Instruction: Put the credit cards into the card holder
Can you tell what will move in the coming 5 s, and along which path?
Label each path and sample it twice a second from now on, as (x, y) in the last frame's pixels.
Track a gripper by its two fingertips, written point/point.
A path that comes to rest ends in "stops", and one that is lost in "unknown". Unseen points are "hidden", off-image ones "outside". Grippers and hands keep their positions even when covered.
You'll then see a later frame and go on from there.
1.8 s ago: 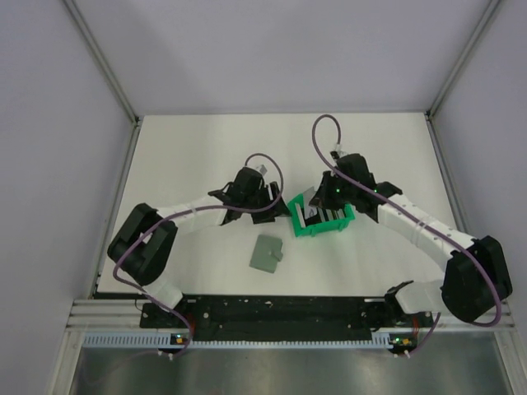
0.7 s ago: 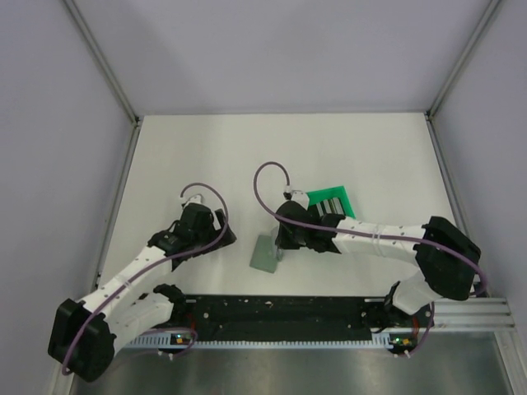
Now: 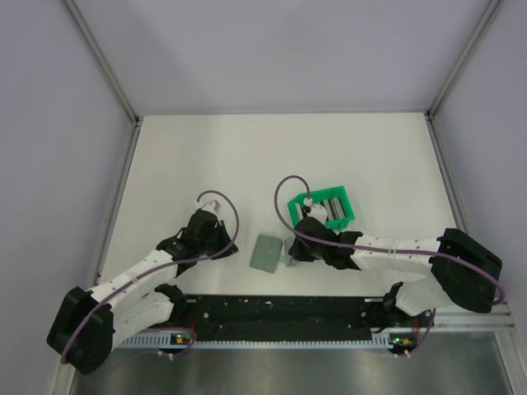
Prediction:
grey-green card holder: (266, 253) (265, 254) (265, 253) (264, 253) (261, 253) (259, 252) (260, 252) (259, 252) (254, 252) stops
silver credit card: (291, 251) (286, 252) (282, 252) (266, 249) (257, 251) (256, 250) (256, 250) (256, 250) (260, 247) (271, 242) (278, 249)
robot's left gripper: (237, 249)/(237, 249) (246, 253)/(246, 253) (251, 256)/(251, 256) (250, 255)/(250, 255) (243, 252)/(243, 252) (222, 252)/(238, 247) (229, 241)/(250, 235) (236, 242)/(244, 240) (233, 244)/(233, 244) stops
robot's right gripper: (289, 252)/(290, 252) (286, 252)/(286, 252) (280, 252)/(280, 252) (263, 248)/(263, 248) (253, 253)/(253, 253) (253, 254)/(253, 254) (253, 254)/(253, 254) (252, 254)/(252, 254) (254, 252)/(254, 252) (276, 247)/(276, 247) (278, 249)/(278, 249)

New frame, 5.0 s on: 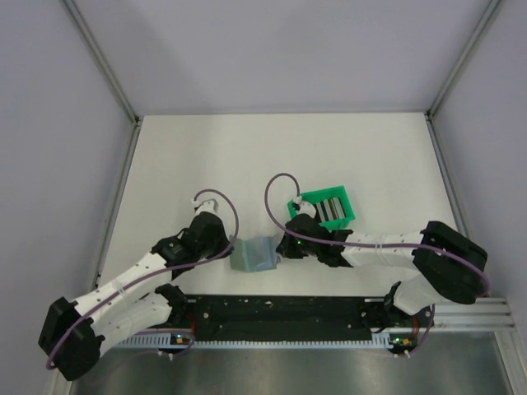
grey-green card holder: (254, 254) (254, 254) (254, 255) (254, 255) (254, 255) (256, 255) (262, 257) (266, 255) stops
silver credit card: (278, 249) (274, 250) (260, 245) (271, 236) (252, 238) (265, 249) (277, 254) stops
robot's left gripper: (231, 248)/(231, 248) (232, 249)/(232, 249) (235, 252)/(235, 252) (235, 251)/(235, 251) (235, 250)/(235, 250) (235, 250)/(235, 250) (238, 255)/(238, 255) (244, 252)/(244, 252) stops
robot's right gripper: (277, 249)/(278, 249) (274, 251)/(274, 251) (260, 245)/(260, 245) (271, 237)/(271, 237) (251, 239)/(251, 239) (264, 248)/(265, 248) (279, 253)/(279, 253) (274, 251)/(274, 251) stops

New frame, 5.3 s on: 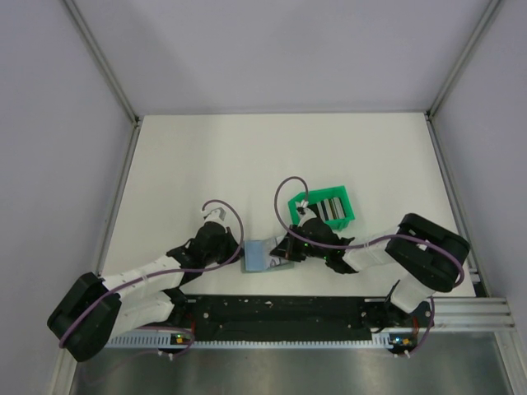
silver credit card: (274, 253) (276, 253) (273, 251) (271, 251) (271, 253) (272, 254) (271, 254) (266, 255) (264, 255) (259, 256) (255, 258)
robot's right gripper: (271, 252)/(271, 252) (272, 254)/(273, 254) (270, 252)/(270, 252) (268, 254)/(268, 254) (267, 255)/(269, 255) (275, 255)/(282, 255) (267, 253)/(275, 253) (262, 257)/(269, 256) (258, 257)/(265, 256) (262, 255)/(270, 253) (262, 220)/(271, 218)

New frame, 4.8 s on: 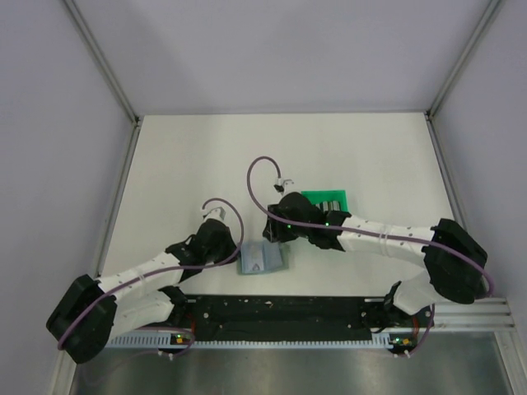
robot's right gripper: (264, 233)/(273, 231) (272, 217)/(281, 215) (285, 233)/(294, 232) (300, 230)/(309, 229) (264, 239)/(273, 238) (256, 250)/(266, 249) (251, 256)/(261, 255) (256, 256)/(262, 256) (251, 254)/(260, 253) (256, 254)/(262, 253) (288, 208)/(304, 208)

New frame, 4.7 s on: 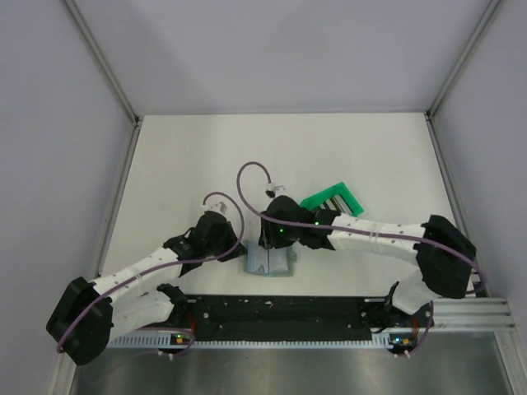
robot's right gripper: (260, 242)/(269, 241) (300, 210)/(318, 210) (302, 220)/(318, 218) (300, 222)/(313, 221) (300, 221)/(312, 220) (302, 220)/(311, 219) (306, 218)/(310, 218) (311, 216)/(312, 216) (314, 219)/(316, 218) stops

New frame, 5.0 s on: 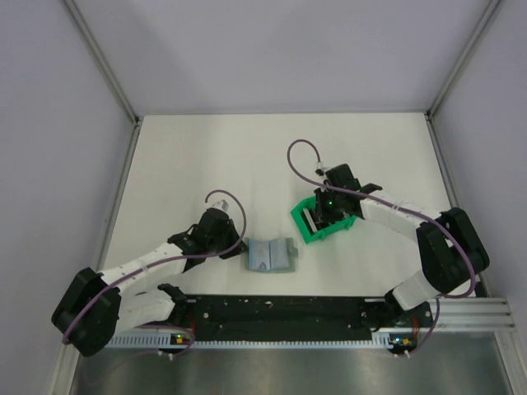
black credit card: (318, 218) (316, 217) (316, 216) (319, 206) (354, 227) (364, 250) (359, 252) (355, 254) (354, 251) (342, 245) (307, 246)
robot's right gripper: (313, 222)/(314, 222) (311, 220)/(311, 220) (316, 219)/(316, 219) (319, 205)/(320, 205) (354, 219)/(354, 219) (366, 249)/(366, 249) (359, 252)/(359, 252) (357, 251)/(357, 251) (357, 252)/(357, 252) (349, 240)/(349, 240) (306, 243)/(306, 243)

